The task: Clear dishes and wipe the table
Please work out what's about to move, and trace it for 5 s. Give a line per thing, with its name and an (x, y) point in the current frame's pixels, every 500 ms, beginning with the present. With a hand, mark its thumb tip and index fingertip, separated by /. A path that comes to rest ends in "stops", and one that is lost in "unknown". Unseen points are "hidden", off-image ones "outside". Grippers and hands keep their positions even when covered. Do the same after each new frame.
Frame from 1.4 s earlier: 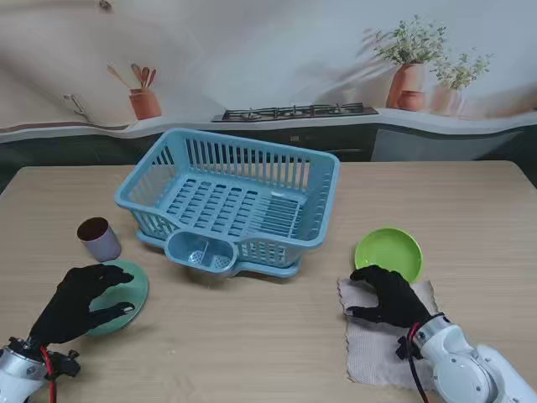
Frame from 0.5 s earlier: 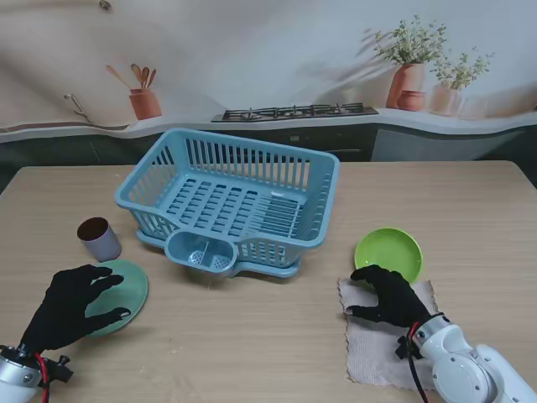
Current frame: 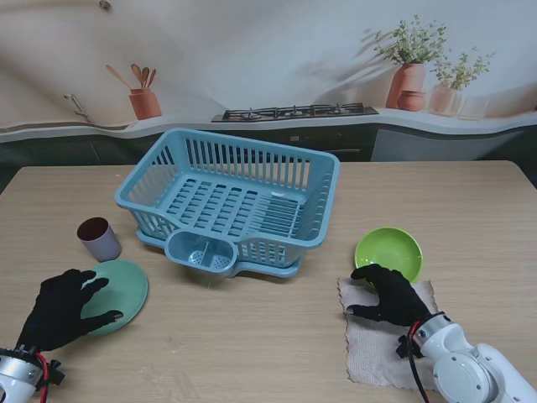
teal plate: (109, 297) (109, 297) (110, 296) (110, 295) (110, 294) (109, 294) (108, 294) (106, 294) (103, 291) (101, 285) (95, 284)
left robot hand: (122, 316)/(107, 281) (126, 317)/(108, 284) (130, 318)/(109, 287) (133, 318)/(110, 288) (133, 320)/(110, 287) (132, 322)/(110, 288) (128, 329)/(109, 288) (125, 331)/(107, 290) (113, 322)/(107, 293) (102, 309)/(108, 290) (97, 300)/(103, 282)
right robot hand: (347, 310)/(352, 275) (348, 309)/(352, 275) (348, 309)/(352, 275) (348, 309)/(352, 274) (348, 308)/(352, 274) (349, 308)/(352, 273) (349, 307)/(352, 272) (349, 306)/(352, 272) (350, 306)/(353, 271) (351, 304)/(354, 270) (354, 300)/(356, 267)

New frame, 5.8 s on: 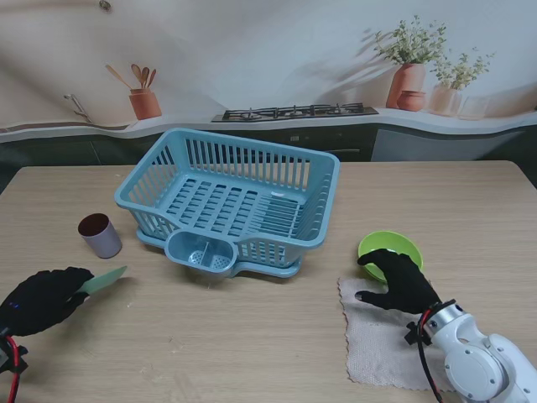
teal plate: (81, 290) (91, 275) (102, 259) (112, 246) (123, 235) (134, 224) (145, 215) (156, 206) (166, 199) (177, 198) (187, 198)
left robot hand: (86, 296)/(92, 275) (98, 281)/(102, 261) (110, 265)/(113, 245) (120, 253)/(122, 233) (128, 243)/(131, 222) (136, 232)/(141, 211) (146, 222)/(151, 199) (156, 211)/(162, 187) (166, 202)/(172, 178) (179, 201)/(185, 176) (190, 201)/(196, 175)
right robot hand: (357, 296)/(359, 262) (357, 294)/(359, 260) (357, 293)/(360, 258) (358, 291)/(361, 256) (358, 289)/(361, 254) (359, 286)/(362, 251) (361, 273)/(361, 236) (362, 258)/(359, 219) (360, 245)/(354, 205) (340, 234)/(330, 192) (317, 225)/(305, 182)

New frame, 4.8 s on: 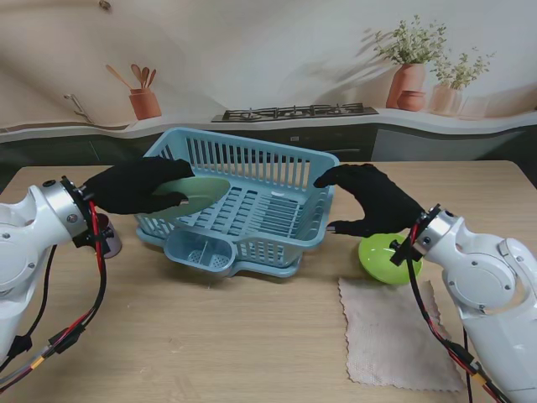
teal plate: (184, 198) (191, 199) (200, 199) (221, 201) (231, 199) (237, 196) (244, 193) (242, 191) (241, 191) (245, 191) (248, 191)
left robot hand: (186, 201)/(193, 175) (195, 201)/(201, 175) (205, 200)/(211, 175) (228, 200)/(234, 175) (236, 198)/(243, 174) (239, 195)/(247, 173) (243, 193)/(252, 172) (234, 193)/(242, 170) (217, 196)/(226, 171) (193, 202)/(200, 177) (160, 211)/(163, 188)
right robot hand: (328, 228)/(315, 185) (302, 221)/(288, 178) (276, 218)/(264, 176) (266, 220)/(255, 175) (264, 216)/(256, 175) (263, 209)/(259, 174) (263, 202)/(261, 173) (262, 198)/(261, 170) (263, 197)/(261, 169) (266, 197)/(263, 169) (268, 196)/(266, 170)

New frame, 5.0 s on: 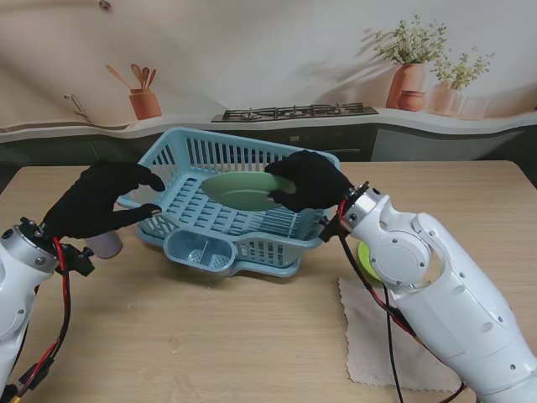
teal plate: (248, 191) (250, 194) (250, 196) (248, 200) (252, 211) (257, 220) (258, 226) (255, 229) (255, 230) (259, 233) (259, 233)
left robot hand: (160, 211)/(163, 188) (154, 221)/(151, 212) (150, 246)/(144, 237) (148, 258)/(141, 250) (147, 262)/(139, 256) (146, 265)/(137, 258) (145, 266)/(136, 259) stops
right robot hand: (268, 196)/(266, 170) (269, 199)/(266, 172) (269, 200)/(266, 173) (267, 203)/(264, 175) (269, 212)/(265, 184) (268, 221)/(262, 196) (266, 227)/(261, 204) (263, 231)/(258, 207) (261, 231)/(258, 207) (263, 225)/(258, 213) (279, 212)/(274, 202)

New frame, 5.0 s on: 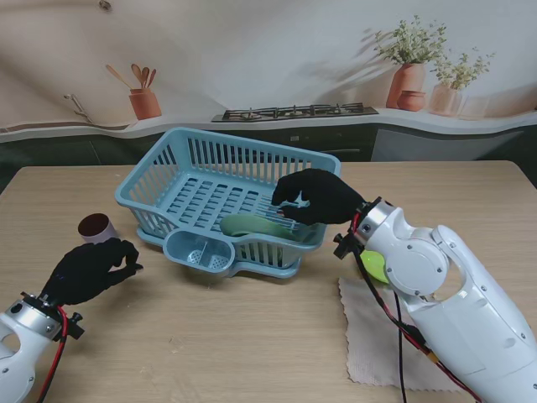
left robot hand: (142, 268)/(133, 261) (140, 270)/(131, 264) (140, 275)/(134, 267) (140, 279)/(137, 266) (140, 282)/(138, 266) stops
right robot hand: (279, 212)/(274, 202) (315, 203)/(312, 197) (352, 211)/(349, 205) (362, 222)/(360, 214) (368, 233)/(366, 222) (371, 241)/(369, 226) (375, 251)/(374, 231) (376, 269)/(374, 243) (375, 281)/(374, 253) (374, 285)/(374, 257) (383, 277)/(376, 258)

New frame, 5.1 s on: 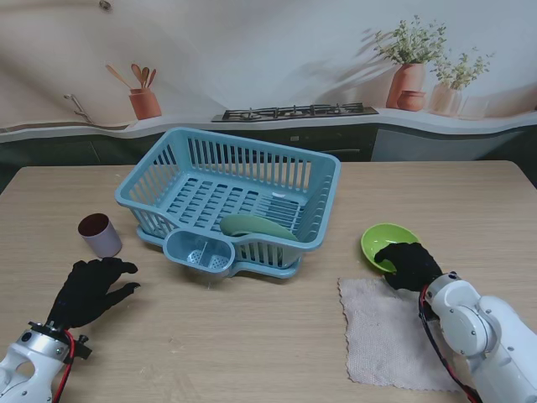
lime green bowl: (391, 249) (394, 244) (395, 234) (396, 223) (394, 205) (374, 176) (333, 161) (303, 167) (293, 176) (279, 183) (263, 185)
left robot hand: (138, 285)/(136, 269) (138, 285)/(136, 269) (138, 285)/(135, 269) (137, 285)/(135, 269) (137, 285)/(134, 269) (137, 285)/(134, 269) (136, 285)/(132, 269) (135, 285)/(131, 270) (138, 279)/(131, 271) (144, 260)/(138, 252) (156, 238)/(152, 230)
right robot hand: (385, 275)/(376, 259) (388, 264)/(379, 252) (390, 251)/(383, 239) (392, 238)/(386, 225) (392, 219)/(386, 206) (376, 192)/(370, 177) (339, 173)/(332, 159) (309, 176)/(303, 162) (298, 186)/(292, 170) (283, 192)/(277, 176) (268, 193)/(262, 176)

